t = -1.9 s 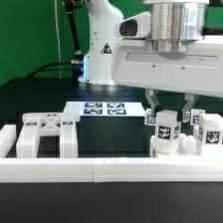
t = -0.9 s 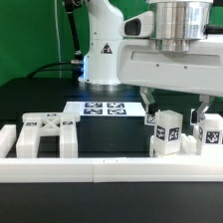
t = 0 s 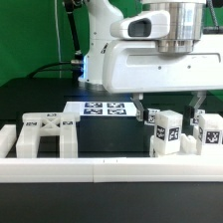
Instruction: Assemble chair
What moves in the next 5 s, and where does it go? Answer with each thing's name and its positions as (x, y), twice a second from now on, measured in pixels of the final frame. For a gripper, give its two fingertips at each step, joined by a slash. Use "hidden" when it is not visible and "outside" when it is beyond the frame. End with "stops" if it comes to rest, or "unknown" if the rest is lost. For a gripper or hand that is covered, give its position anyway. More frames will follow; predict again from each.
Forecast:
gripper: (147, 120)/(187, 118) (150, 120)/(183, 117) (159, 119)/(178, 119) (162, 118)/(179, 121) (165, 118)/(182, 123) (155, 117)/(192, 124) (150, 120)/(192, 122) (148, 123)/(187, 121) (158, 123)/(177, 121) (159, 122)/(177, 123) (161, 121)/(178, 125)

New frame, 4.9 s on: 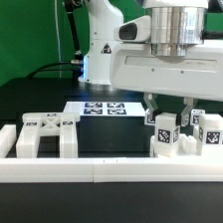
gripper: (160, 122)/(178, 124) (163, 121)/(177, 125) (150, 120)/(188, 126) (145, 124)/(187, 125) (146, 126)/(183, 123) (151, 126)/(177, 123) (156, 125)/(173, 124) (159, 124)/(178, 125) (162, 123)/(179, 126) (158, 122)/(185, 127) (149, 123)/(191, 126)

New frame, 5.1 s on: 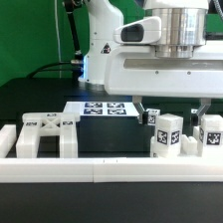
white chair leg: (169, 137) (169, 137) (168, 137) (166, 136) (164, 135) (161, 134) stops
white chair seat: (187, 154) (187, 154) (186, 154) (185, 154) (185, 153) (182, 153) stops
white chair leg: (212, 137) (212, 137) (210, 137) (209, 137) (207, 137) (204, 137) stops
gripper: (149, 123)/(192, 126) (147, 126)/(188, 124) (148, 127)/(182, 124) (157, 126)/(174, 124) (157, 124)/(176, 125) (152, 121)/(171, 123) (146, 108)/(187, 111) (142, 108)/(183, 110) (143, 116)/(182, 118) (142, 135)/(180, 138) (142, 144)/(179, 147)

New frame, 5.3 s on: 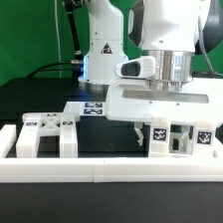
white chair leg: (160, 134) (159, 120) (158, 106) (156, 103) (147, 106) (139, 112) (132, 124) (134, 137) (138, 144) stops
white chair seat: (180, 153) (179, 139) (178, 126) (175, 120) (166, 113) (156, 108) (151, 113) (149, 119) (149, 122) stops
white chair leg: (204, 137) (204, 122) (203, 108) (201, 105) (192, 109) (180, 116) (173, 129) (171, 138) (172, 142) stops
gripper: (144, 147)/(177, 150) (150, 147)/(169, 149) (148, 131)/(167, 132) (144, 113)/(164, 114) (135, 101)/(154, 102) (129, 99)/(148, 100) (123, 101)/(141, 104) (115, 104)/(148, 109) (112, 106)/(149, 111) (107, 105)/(144, 109) (107, 112)/(147, 115)

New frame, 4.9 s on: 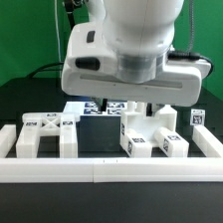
gripper: (107, 109)/(146, 112) (97, 115)/(139, 116) (83, 110)/(127, 112) (44, 112)/(86, 113) (42, 115)/(84, 115) (44, 120)/(83, 119) (44, 124)/(82, 123) (45, 132)/(82, 130) (47, 142)/(83, 140) (51, 146)/(87, 144) (50, 146)/(82, 144)

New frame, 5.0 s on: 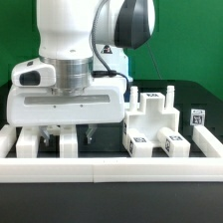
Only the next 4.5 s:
white chair backrest: (49, 134) (48, 134) (50, 123) (58, 101) (68, 86) (82, 83) (122, 75) (130, 75) (154, 77) (156, 78)
gripper: (50, 146)/(82, 144) (58, 145)/(74, 145) (58, 139)/(74, 138) (67, 112)/(83, 112) (78, 96)/(95, 96) (92, 90)/(109, 89) (131, 83)/(149, 82) (141, 82)/(158, 82) (167, 84)/(184, 83) (168, 86)/(185, 85)

